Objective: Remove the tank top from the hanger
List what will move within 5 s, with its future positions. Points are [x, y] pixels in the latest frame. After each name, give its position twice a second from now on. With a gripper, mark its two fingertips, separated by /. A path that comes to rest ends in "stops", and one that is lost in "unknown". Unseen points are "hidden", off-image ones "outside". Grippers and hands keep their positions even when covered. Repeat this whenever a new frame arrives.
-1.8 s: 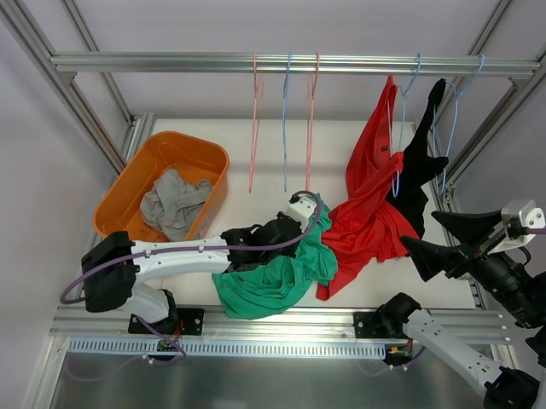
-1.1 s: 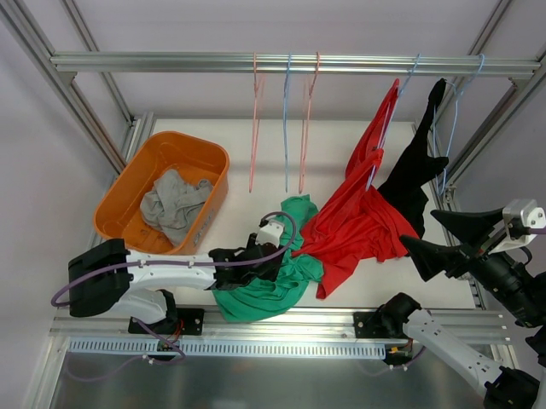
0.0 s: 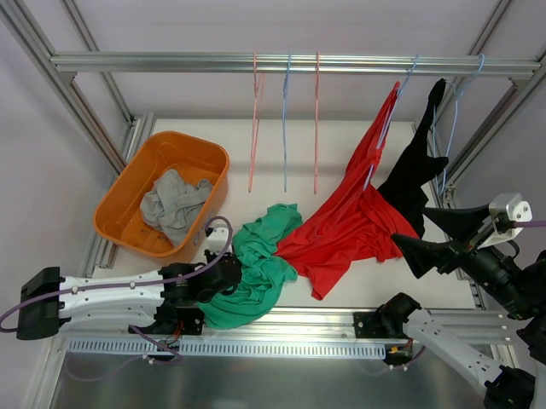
green tank top: [251, 270] [245, 272] [244, 271] [225, 236] [198, 195] [168, 169] [169, 181] [173, 200] stops
robot's left gripper: [239, 262]/[240, 262] [219, 261]/[250, 264] [253, 262]/[255, 262] [231, 233]/[233, 233] [179, 168]/[182, 168] [124, 105]/[128, 104] [152, 137]/[155, 137] [145, 178]/[180, 169] [174, 199]/[203, 205] [183, 210]/[210, 217] [185, 211]/[212, 220]
robot's right gripper: [393, 232]/[423, 208] [390, 233]/[419, 209] [388, 236]/[416, 211] [394, 238]/[422, 211] [393, 235]/[421, 206] [389, 229]/[417, 199] [367, 193]/[401, 177] [374, 156]/[415, 147] [376, 124]/[396, 124] [391, 127]/[392, 127] [392, 125]/[392, 125]

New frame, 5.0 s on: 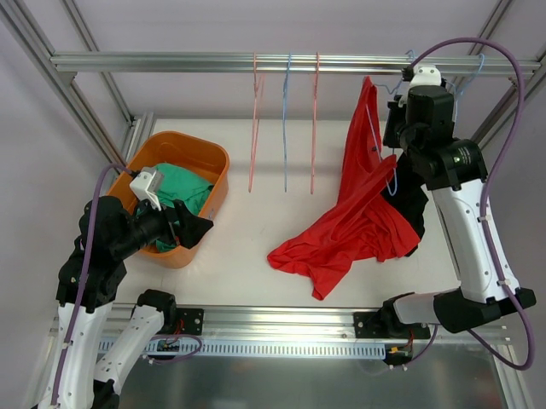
red tank top: [350, 210] [355, 207] [359, 211] [364, 230] [372, 254] [374, 262] [373, 265] [372, 268] [371, 268] [370, 269] [371, 273]
blue wire hanger: [388, 124] [393, 118] [398, 146] [408, 193] [422, 227] [425, 239] [423, 246] [420, 253] [419, 255] [418, 258] [431, 255]
robot's left gripper: [185, 211]/[212, 220] [187, 212]/[213, 222] [196, 209]/[219, 221] [246, 188]/[261, 215] [335, 153]/[357, 183] [352, 157]/[360, 167] [341, 150]/[342, 151] [347, 163]/[347, 164] [354, 171]/[355, 172] [338, 172]/[339, 173] [329, 165]/[330, 165]
robot's right gripper: [392, 125]/[392, 125] [398, 108]/[398, 108] [400, 143]/[400, 143] [414, 197]/[414, 197] [435, 237]/[435, 237] [435, 245]/[435, 245] [424, 244]/[424, 244] [436, 263]/[436, 263] [441, 264]/[441, 264] [428, 255]/[428, 255] [449, 276]/[449, 276]

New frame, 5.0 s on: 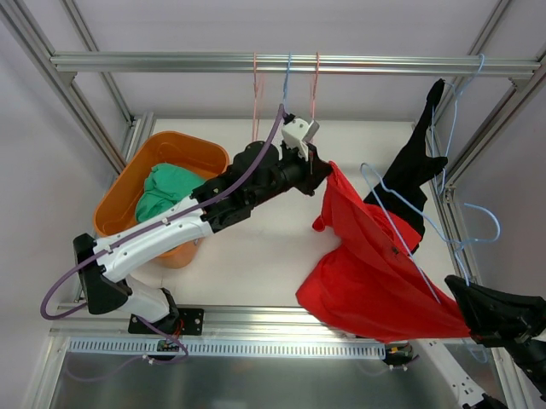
red tank top: [372, 273] [358, 263] [351, 260] [350, 261] [350, 261] [350, 261] [350, 261] [350, 261] [350, 261] [349, 261] [341, 269]
blue wire hanger: [435, 253] [423, 137] [417, 143] [402, 159] [363, 126] [351, 123] [344, 108] [337, 112] [332, 117] stops
robot's left gripper: [333, 168]/[333, 168] [333, 284]/[333, 285] [309, 274]/[311, 276] [281, 246]/[301, 268] [273, 250]/[294, 272] [277, 259]/[297, 282] [288, 261]/[307, 286] [304, 262]/[323, 287] [324, 260]/[343, 286] [349, 241]/[369, 266] [343, 262]/[345, 264]
robot's right gripper: [451, 275]/[451, 275] [420, 182]/[420, 182] [414, 174]/[414, 174] [414, 186]/[414, 186] [363, 127]/[363, 127] [350, 128]/[350, 128] [344, 110]/[344, 110] [330, 126]/[336, 126] [372, 145]/[410, 142] [420, 222]/[457, 207] [419, 247]/[453, 226]

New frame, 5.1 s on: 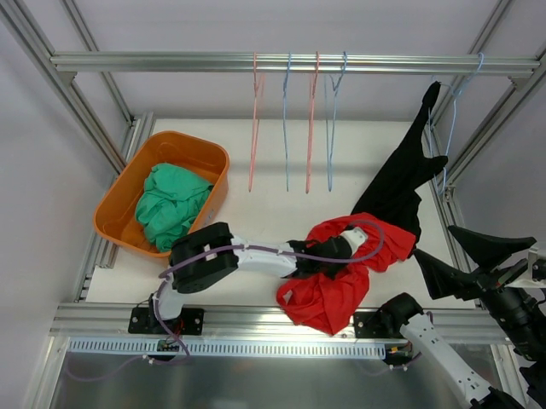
red tank top: [340, 271] [274, 272] [227, 218] [182, 179] [177, 177] [161, 171] [165, 174] [176, 195] [173, 192] stops
black tank top: [398, 191] [391, 201] [391, 201] [391, 201] [391, 201] [391, 201] [391, 201] [391, 201] [391, 201] [397, 197] [397, 198]
robot's left gripper: [335, 266]/[337, 268] [270, 253]/[273, 255] [219, 200]/[223, 201] [140, 142]/[145, 141] [141, 143]/[144, 142] [107, 128]/[111, 126] [145, 145]/[148, 144] [175, 189]/[191, 184] [143, 163]/[180, 155] [168, 211]/[200, 213] [178, 218]/[207, 220]
robot's right gripper: [418, 248]/[451, 226] [402, 241]/[434, 221] [405, 238]/[438, 218] [404, 229]/[437, 208] [387, 196]/[423, 184] [385, 194]/[421, 183] [384, 191]/[421, 182] [377, 170]/[416, 162] [419, 129]/[457, 131] [432, 125]/[456, 127] [443, 117]/[473, 119]

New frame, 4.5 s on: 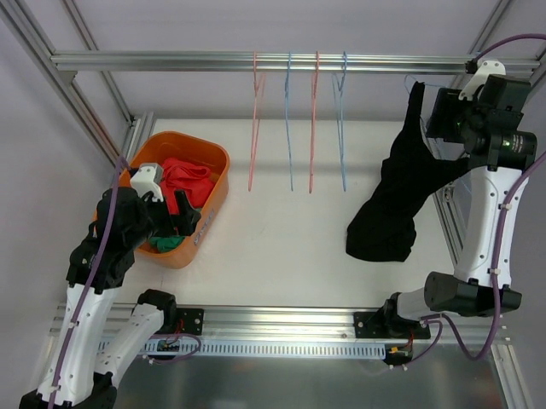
black tank top: [398, 197] [397, 198] [396, 198] [390, 195] [393, 188] [387, 211] [388, 253] [390, 265] [389, 263] [391, 260] [380, 270]
blue wire hanger: [445, 122] [446, 122] [447, 123] [435, 120] [438, 110] [425, 176] [430, 233] [439, 246] [438, 246] [438, 250] [443, 203]
robot's left gripper: [167, 212]/[199, 213] [178, 218]/[207, 220] [183, 219]/[211, 223] [186, 218]/[214, 222] [189, 219]/[216, 224] [214, 199]/[236, 213] [332, 161]/[351, 195] [382, 173]/[391, 187] [391, 173]/[392, 173] [362, 147]/[362, 147] [381, 215]/[381, 215]
robot's right gripper: [430, 124]/[454, 126] [444, 117]/[474, 119] [456, 118]/[465, 119] [438, 116]/[438, 116] [444, 102]/[444, 102] [424, 161]/[424, 161] [428, 227]/[428, 227] [440, 243]/[440, 243] [442, 238]/[442, 238] [441, 257]/[441, 257] [438, 212]/[438, 212]

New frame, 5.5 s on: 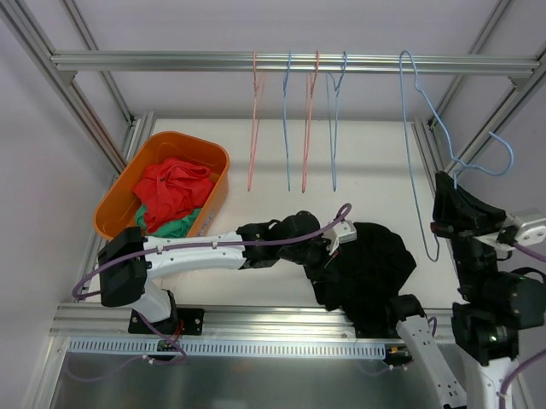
black tank top: [363, 274] [366, 277] [366, 277] [366, 277] [366, 277] [364, 275] [349, 269] [267, 266] [220, 221] [180, 181] [173, 182]
blue wire hanger: [439, 152] [419, 178] [386, 120] [375, 114] [374, 118] [365, 119] [370, 119] [367, 119] stops
robot's left gripper: [340, 278]/[340, 279] [309, 262]/[325, 289] [300, 272]/[314, 300] [305, 276]/[319, 305] [339, 265]/[356, 293] [359, 261]/[377, 286] [359, 274]/[359, 275] [269, 257]/[270, 258] [218, 201]/[220, 201] [162, 150]/[164, 150] [160, 175]/[161, 174]
robot's right gripper: [441, 171]/[441, 171] [420, 175]/[420, 175] [385, 104]/[385, 104] [370, 115]/[370, 115] [373, 137]/[410, 135] [416, 213]/[458, 210] [409, 233]/[448, 222] [405, 228]/[444, 216] [406, 224]/[445, 212] [409, 224]/[448, 209] [397, 225]/[433, 208]

